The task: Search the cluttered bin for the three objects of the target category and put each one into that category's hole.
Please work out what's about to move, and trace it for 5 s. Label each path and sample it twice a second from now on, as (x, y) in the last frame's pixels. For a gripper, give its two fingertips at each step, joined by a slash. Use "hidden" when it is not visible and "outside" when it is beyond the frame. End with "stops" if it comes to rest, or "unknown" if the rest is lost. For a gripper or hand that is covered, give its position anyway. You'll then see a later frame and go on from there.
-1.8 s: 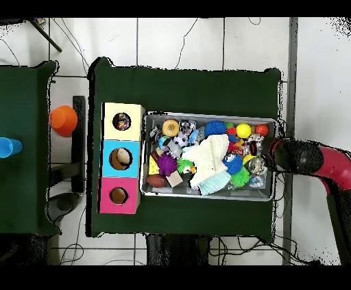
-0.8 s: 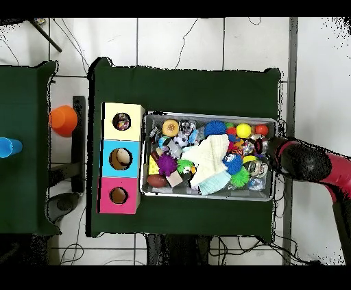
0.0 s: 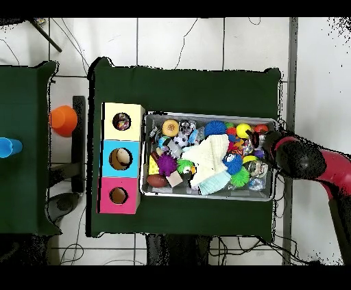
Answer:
gripper: (247, 129)/(257, 128) (238, 133)/(248, 132) (235, 140)/(244, 138) (233, 144)/(243, 143) (236, 143)/(246, 142) (242, 143)/(251, 143) (243, 142)/(252, 142) (244, 141)/(253, 141) (246, 142)/(252, 142) (250, 141)/(250, 141) (251, 141)/(251, 141)

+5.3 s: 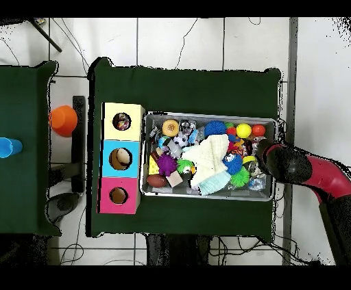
gripper: (251, 140)/(251, 140) (252, 142)/(252, 142) (252, 140)/(253, 140) (248, 137)/(259, 135) (244, 138)/(255, 137) (240, 136)/(250, 135) (236, 140)/(245, 139) (232, 144)/(241, 144) (238, 145)/(247, 146) (242, 147)/(250, 147) (242, 147)/(250, 147)

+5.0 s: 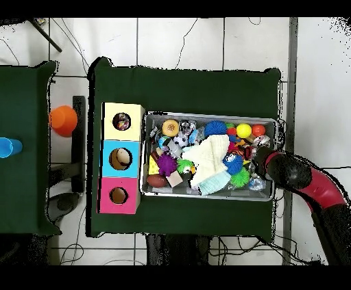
gripper: (242, 147)/(250, 147) (245, 147)/(247, 147) (246, 149)/(246, 149) (245, 146)/(245, 146) (239, 143)/(239, 143) (238, 143)/(240, 143) (234, 143)/(244, 142) (237, 142)/(246, 141) (241, 142)/(250, 142) stops

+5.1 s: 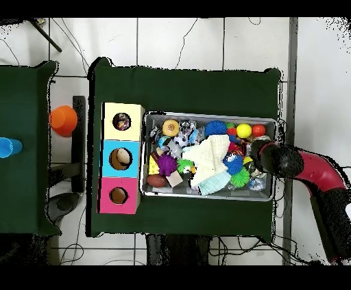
orange striped toy tiger: (239, 148) (239, 148) (239, 148) (239, 148) (239, 148) (240, 149) (242, 152) (243, 155) stops
greenish silver packet: (257, 169) (257, 169) (257, 169) (257, 169) (257, 169) (257, 170) (258, 172) (259, 175) stops
gripper: (241, 143)/(250, 142) (241, 143)/(250, 142) (241, 143)/(250, 142) (241, 144)/(251, 142) (241, 144)/(251, 142) (242, 145)/(251, 144) (242, 151)/(252, 149) (248, 154)/(252, 153) (255, 157)/(255, 157) (255, 158)/(255, 158) (253, 162)/(253, 162)

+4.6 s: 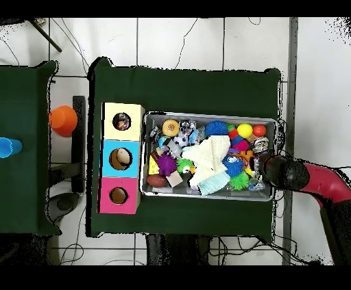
blue and silver packet: (256, 186) (256, 188) (257, 190) (257, 190) (257, 190) (257, 190) (252, 190) (251, 190) stops
gripper: (255, 158)/(255, 158) (253, 164)/(253, 164) (253, 168)/(253, 168) (253, 169)/(253, 169) (248, 170)/(257, 167) (247, 170)/(257, 168) (244, 170)/(254, 168) (248, 169)/(257, 168) (249, 170)/(258, 168) (250, 168)/(256, 168) (252, 166)/(252, 166)

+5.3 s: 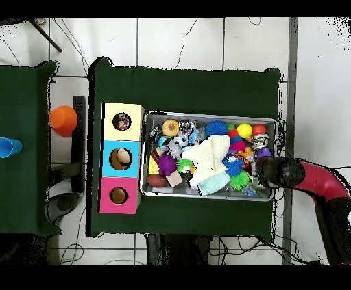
pink and white patterned packet: (253, 161) (252, 157) (254, 150) (256, 146) (243, 148) (216, 147) (205, 148) (196, 149) (182, 149) (183, 151) (188, 153)
gripper: (252, 166)/(252, 166) (257, 165)/(257, 165) (260, 159)/(260, 159) (261, 155)/(261, 155) (252, 156)/(252, 156) (225, 157)/(225, 157) (213, 158)/(213, 158) (206, 159)/(206, 159) (193, 159)/(193, 159) (195, 160)/(195, 160) (197, 168)/(197, 168)

